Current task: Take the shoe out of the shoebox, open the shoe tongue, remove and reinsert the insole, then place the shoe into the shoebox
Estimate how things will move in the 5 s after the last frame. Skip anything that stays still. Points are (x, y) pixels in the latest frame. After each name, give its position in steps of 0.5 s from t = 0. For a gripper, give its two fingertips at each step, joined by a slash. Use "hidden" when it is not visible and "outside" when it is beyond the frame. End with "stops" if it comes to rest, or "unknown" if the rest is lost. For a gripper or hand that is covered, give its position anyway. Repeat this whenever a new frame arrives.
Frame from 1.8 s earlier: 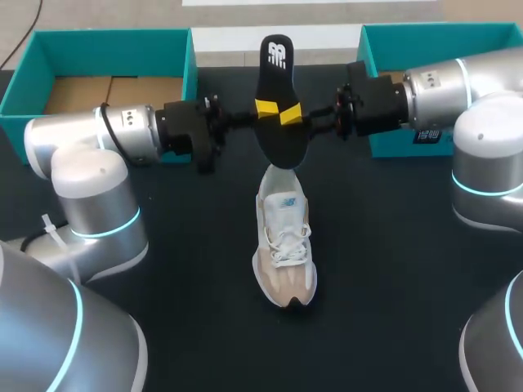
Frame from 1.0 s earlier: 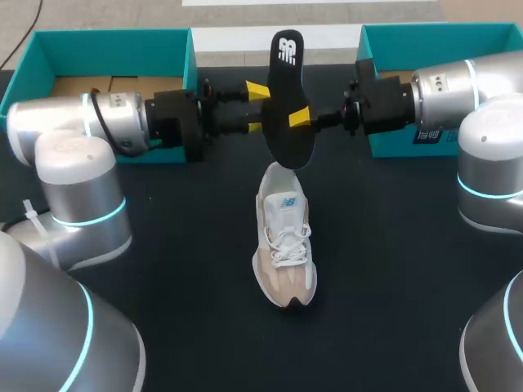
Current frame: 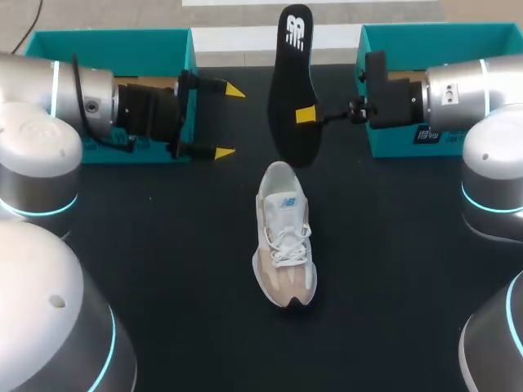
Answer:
black insole: (294, 90) (297, 87) (296, 93) (291, 105) (281, 125) (276, 139) (274, 154) (274, 169) (272, 174) (273, 180) (275, 187)
robot's left gripper: (242, 101)/(234, 149) (239, 117)/(228, 164) (236, 151)/(226, 194) (240, 170)/(234, 211) (248, 171)/(243, 212) (253, 172)/(249, 212) stops
robot's right gripper: (297, 121)/(297, 121) (301, 121)/(301, 121) (298, 128)/(298, 128) (294, 140)/(294, 140) (284, 156)/(284, 155) (279, 167)/(279, 166) (277, 180)/(277, 180) (275, 198)/(275, 198) (275, 205)/(275, 204) (272, 194)/(273, 190) (276, 196)/(275, 195)

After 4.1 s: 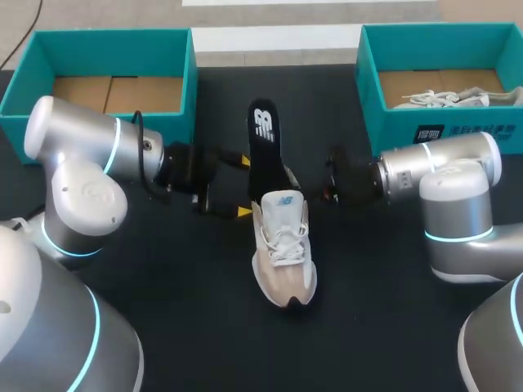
black insole: (272, 175) (274, 182) (275, 189) (278, 192) (281, 191) (281, 200) (282, 210) (283, 212) (284, 215) (284, 218) (284, 224)
robot's right gripper: (274, 203)/(274, 202) (272, 191)/(272, 187) (276, 201)/(276, 201) (272, 206)/(272, 204) (282, 188)/(282, 185) (281, 202)/(281, 202) (280, 208)/(280, 206) (277, 195)/(277, 193) (276, 205)/(276, 205) (275, 209)/(276, 208) (278, 205)/(278, 205)

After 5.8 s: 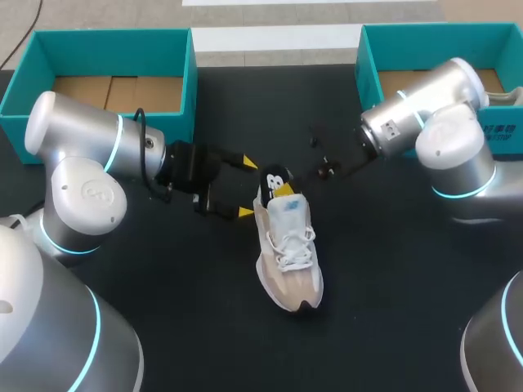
robot's left gripper: (254, 175)/(251, 213) (254, 175)/(251, 213) (254, 175)/(251, 213) (254, 175)/(251, 213) (254, 175)/(251, 213) (253, 170)/(250, 209) (231, 141)/(220, 180) (201, 125)/(188, 163) stops
robot's right gripper: (275, 200)/(277, 199) (278, 211)/(278, 211) (273, 209)/(276, 207) (273, 191)/(276, 188) (290, 162)/(296, 158) (309, 165)/(312, 164) (303, 167)/(303, 167) (305, 172)/(305, 172) (281, 182)/(281, 182) (277, 190)/(277, 190) (275, 199)/(275, 199)

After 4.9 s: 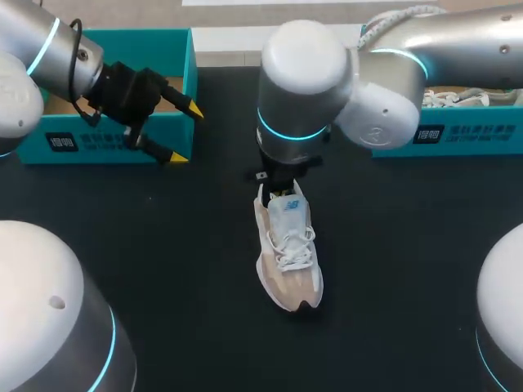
robot's right gripper: (277, 195)/(277, 195) (282, 212)/(282, 212) (285, 219)/(285, 219) (278, 203)/(278, 203) (278, 209)/(278, 209) (277, 209)/(277, 209) (281, 218)/(281, 218) (281, 215)/(281, 215) (280, 227)/(292, 224) (263, 235)/(303, 224) (262, 224)/(305, 213)

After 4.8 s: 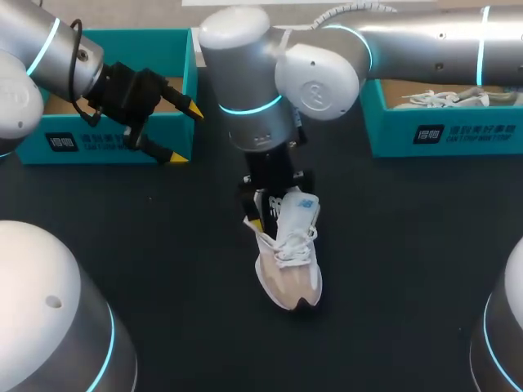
robot's right gripper: (264, 230)/(305, 220) (265, 216)/(308, 204) (273, 205)/(317, 192) (262, 215)/(308, 202) (264, 227)/(305, 217) (286, 225)/(298, 222) (283, 221)/(294, 219) (281, 225)/(292, 222) (287, 221)/(291, 220) (289, 216)/(297, 213) (270, 198)/(296, 180)

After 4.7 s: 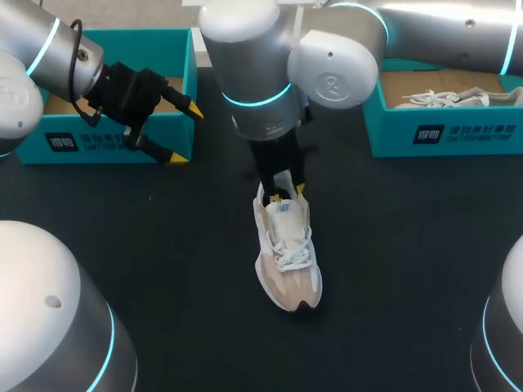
black insole: (287, 245) (287, 245) (287, 245) (287, 245) (287, 245) (294, 226) (309, 189) (320, 177) (377, 126) (416, 105) (448, 95)
beige and white sneaker: (287, 241) (287, 241) (287, 241) (287, 241) (287, 241) (294, 223) (308, 183) (319, 168) (376, 119) (415, 99) (446, 89)
robot's right gripper: (281, 203)/(295, 198) (266, 205)/(296, 174) (277, 190)/(294, 152) (285, 193)/(281, 156) (283, 193)/(279, 171) (285, 180)/(285, 175) (287, 127)/(287, 122) (297, 109)/(297, 103) (348, 68)/(347, 63) (390, 49)/(390, 44) (416, 40)/(416, 35)

